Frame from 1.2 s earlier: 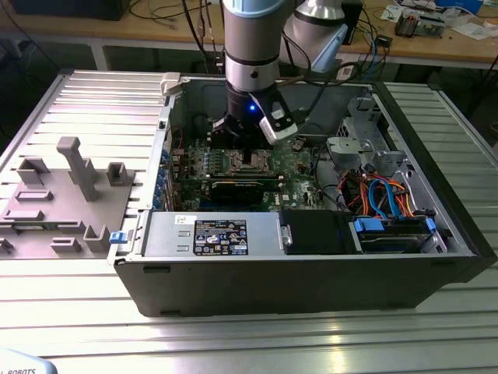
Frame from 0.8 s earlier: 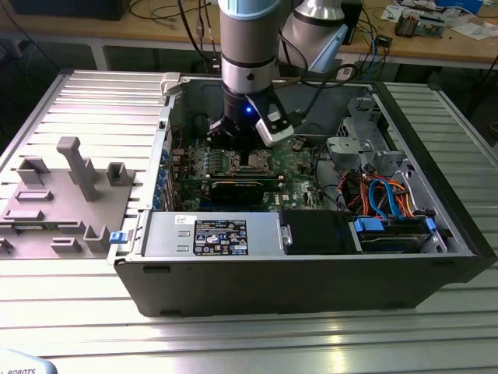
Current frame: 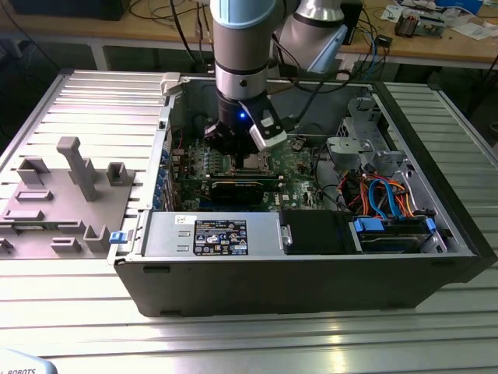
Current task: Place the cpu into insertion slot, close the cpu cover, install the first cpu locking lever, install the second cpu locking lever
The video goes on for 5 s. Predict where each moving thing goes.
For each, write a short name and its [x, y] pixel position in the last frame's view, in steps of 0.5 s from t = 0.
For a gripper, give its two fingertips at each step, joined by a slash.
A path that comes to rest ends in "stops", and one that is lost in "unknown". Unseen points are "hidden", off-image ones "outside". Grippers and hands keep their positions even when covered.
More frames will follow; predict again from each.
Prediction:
gripper: [240, 165]/[240, 165] [237, 167]/[236, 167] [235, 170]/[235, 170] [232, 172]/[232, 172] [231, 173]/[231, 173] [231, 173]/[231, 173] [230, 172]/[230, 172] stops

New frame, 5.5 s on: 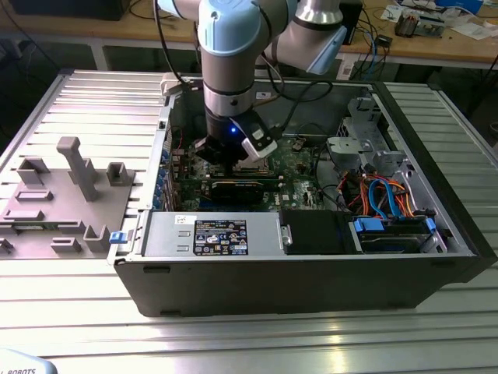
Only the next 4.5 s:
gripper: [228, 171]/[228, 171] [236, 172]/[236, 172] [246, 170]/[246, 170] [250, 168]/[250, 168] [252, 166]/[252, 166] [253, 159]/[253, 159] [253, 156]/[253, 156] [254, 154]/[253, 154] stops

